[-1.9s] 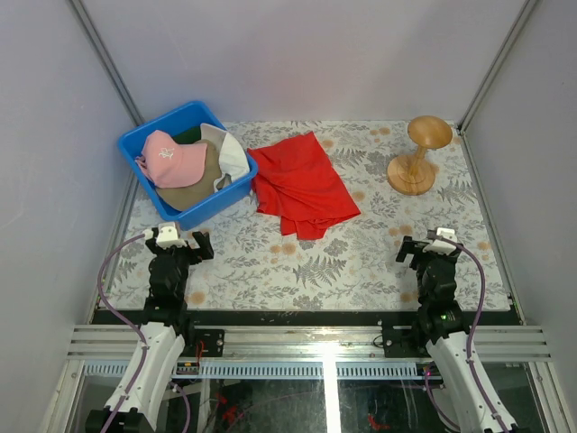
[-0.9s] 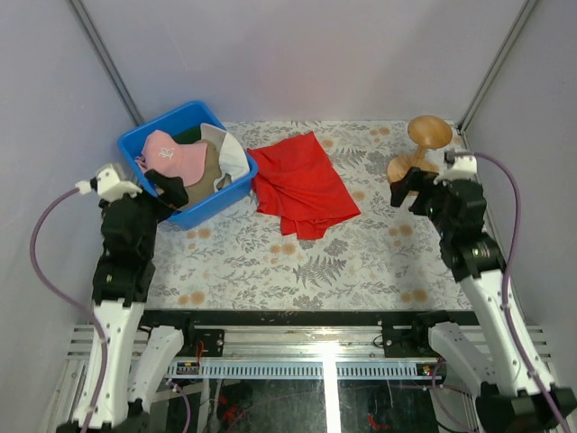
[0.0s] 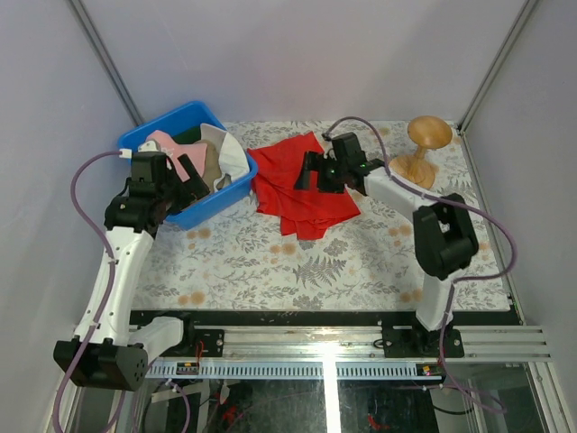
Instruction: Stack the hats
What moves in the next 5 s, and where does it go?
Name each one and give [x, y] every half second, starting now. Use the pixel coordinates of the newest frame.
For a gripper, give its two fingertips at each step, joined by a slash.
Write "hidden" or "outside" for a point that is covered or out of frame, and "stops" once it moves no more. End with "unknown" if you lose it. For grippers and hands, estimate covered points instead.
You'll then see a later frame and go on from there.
red cloth: [301, 186] [301, 186] [304, 184] [316, 174] [321, 167] stops
wooden hat stand: [418, 157] [418, 157] [418, 157] [418, 157] [418, 157] [418, 157] [418, 157] [418, 157] [418, 157] [412, 161] [400, 167]
robot's left gripper: [179, 205]/[209, 188] [178, 211]/[208, 193] [172, 218]/[203, 200] [170, 225]/[202, 208] [181, 229]/[212, 212] [209, 214]/[238, 202] [228, 205]/[259, 195] stops
robot's right gripper: [295, 188]/[319, 190] [273, 176]/[295, 181] [273, 159]/[295, 165] [306, 140]/[328, 148] [320, 120]/[346, 123] [413, 139]/[443, 154] [463, 170]/[477, 197] [439, 175]/[446, 195] [438, 158]/[443, 170] [417, 148]/[423, 160] [403, 170]/[411, 182]

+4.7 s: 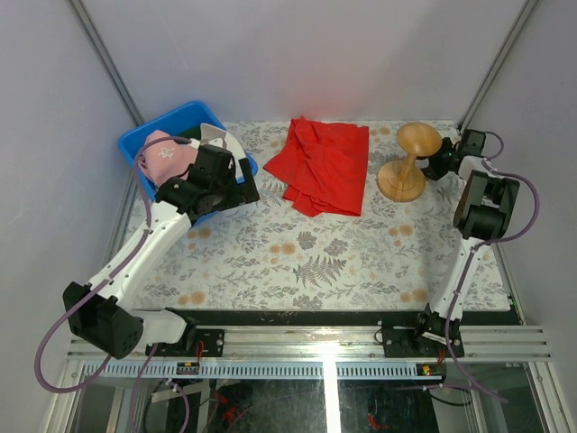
red cloth: [321, 167] [321, 167] [320, 166] [320, 166] [320, 166] [320, 166] [318, 166] [333, 160] [350, 158] stops
wooden hat stand: [409, 162] [394, 170] [376, 183] [361, 197] stops
robot's left gripper: [227, 205]/[259, 196] [229, 203]/[261, 195] [228, 204]/[259, 196] [231, 206]/[262, 196] [223, 208]/[254, 197] [222, 211]/[253, 198] [223, 214]/[253, 200] [220, 220]/[251, 205] [220, 224]/[251, 210] stops
robot's right gripper: [413, 159]/[419, 171] [395, 170]/[404, 181] [377, 174]/[389, 185] [358, 193]/[372, 203] [356, 173]/[370, 182] [348, 150]/[358, 158] [328, 155]/[336, 165] [347, 144]/[358, 157] [424, 150]/[438, 166] [379, 139]/[393, 153] [344, 154]/[355, 167]

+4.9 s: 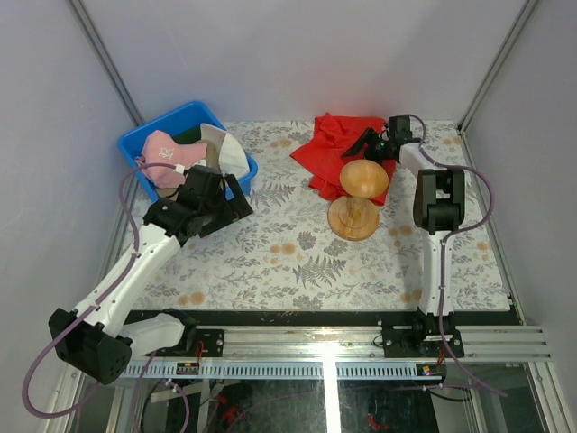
red cloth: [348, 157] [352, 150] [412, 163] [417, 164] stops
wooden hat stand: [358, 199] [358, 199] [358, 199] [358, 199] [358, 199] [342, 199] [330, 199] stops
white cap: [226, 156] [226, 156] [226, 156] [226, 156] [226, 156] [226, 156] [226, 156] [226, 156] [226, 156] [226, 157] [239, 165]
robot's left gripper: [224, 226]/[253, 211] [222, 229]/[252, 214] [223, 229]/[253, 215] [231, 212]/[261, 197] [231, 205]/[260, 190] [227, 205]/[256, 189] [193, 204]/[220, 184] [211, 176]/[229, 163] [223, 158]/[246, 147] [231, 155]/[232, 154] [243, 133]/[244, 133]
robot's right gripper: [344, 156]/[355, 170] [354, 141]/[365, 155] [429, 147]/[442, 164] [408, 178]/[420, 190] [390, 217]/[390, 217] [368, 215]/[368, 215] [357, 217]/[358, 218] [368, 199]/[378, 206] [377, 215]/[388, 221] [383, 223]/[396, 229] [379, 212]/[395, 217]

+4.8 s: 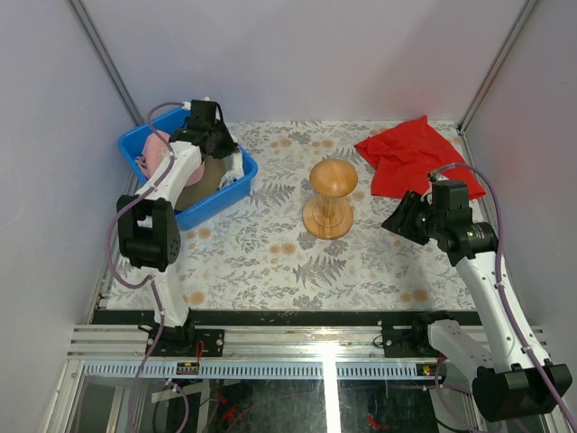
white cap: [225, 158] [254, 174] [284, 189] [299, 197] [304, 199] [293, 193] [291, 173] [304, 155] [316, 158] [329, 173] [338, 190]
robot's left gripper: [237, 150]/[238, 149] [258, 132]/[259, 132] [284, 162]/[284, 162] [294, 171]/[294, 170] [300, 164]/[300, 164] [305, 162]/[304, 162] [273, 142]/[273, 140] [213, 138]/[219, 115] [213, 178]/[221, 153] [220, 181]/[229, 159] [228, 186]/[239, 165]
robot's right gripper: [383, 224]/[397, 230] [364, 181]/[380, 180] [342, 159]/[340, 153] [344, 153]/[335, 157] [326, 161]/[316, 164] [320, 179]/[314, 179] [343, 178]/[343, 178] [351, 154]/[351, 154] [360, 155]/[360, 155] [371, 181]/[371, 181] [377, 203]/[377, 203]

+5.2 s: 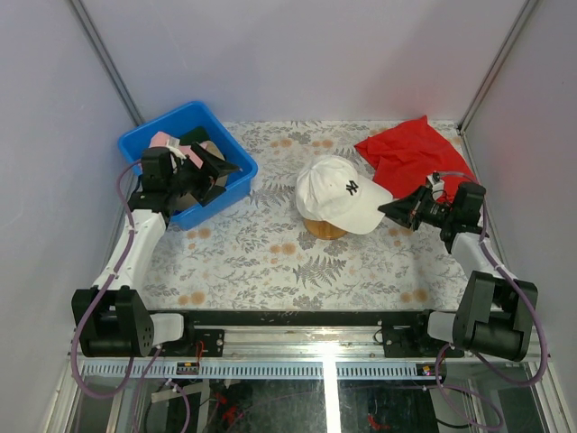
robot's left gripper: [228, 188]/[240, 168] [230, 191]/[241, 172] [232, 195]/[244, 177] [231, 199]/[245, 181] [244, 192]/[258, 176] [197, 169]/[210, 154] [213, 163]/[228, 145] [222, 166]/[239, 150] [191, 141]/[206, 125] [188, 137]/[203, 125] [179, 141]/[196, 127]
robot's right gripper: [379, 208]/[379, 209] [382, 197]/[386, 209] [386, 191]/[391, 204] [388, 187]/[395, 200] [384, 181]/[393, 193] [379, 168]/[390, 177] [377, 177]/[389, 186] [378, 181]/[391, 189] [377, 182]/[391, 190] [378, 169]/[392, 178] [382, 170]/[398, 179]

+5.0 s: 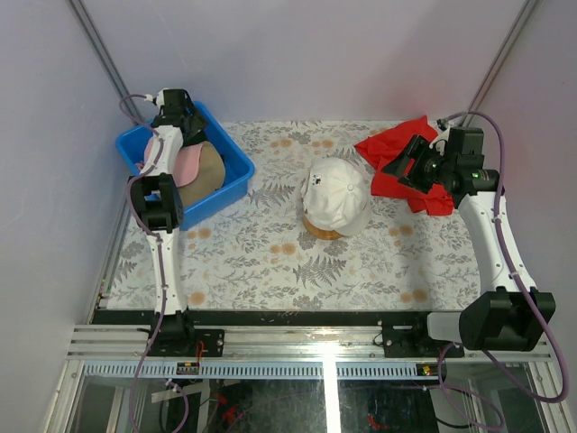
dark green cap: [189, 142] [189, 142] [192, 143] [203, 129] [230, 114] [277, 106] [295, 146] [293, 180] [291, 183] [286, 179] [292, 154]
robot's left gripper: [180, 141]/[197, 127] [182, 146]/[200, 133] [191, 131]/[191, 131] [175, 91]/[176, 91] [195, 77]/[196, 76] [248, 59]/[247, 58] [281, 90]/[281, 89] [292, 123]/[292, 122] [294, 127]/[294, 126] [294, 126]/[294, 126] [243, 119]/[242, 96]
robot's right gripper: [382, 170]/[398, 179] [384, 170]/[399, 180] [383, 159]/[399, 170] [379, 154]/[394, 164] [375, 139]/[387, 144] [359, 122]/[365, 125] [370, 95]/[365, 92] [350, 125]/[341, 114] [334, 145]/[323, 136] [325, 161]/[325, 161] [334, 156]/[334, 156]

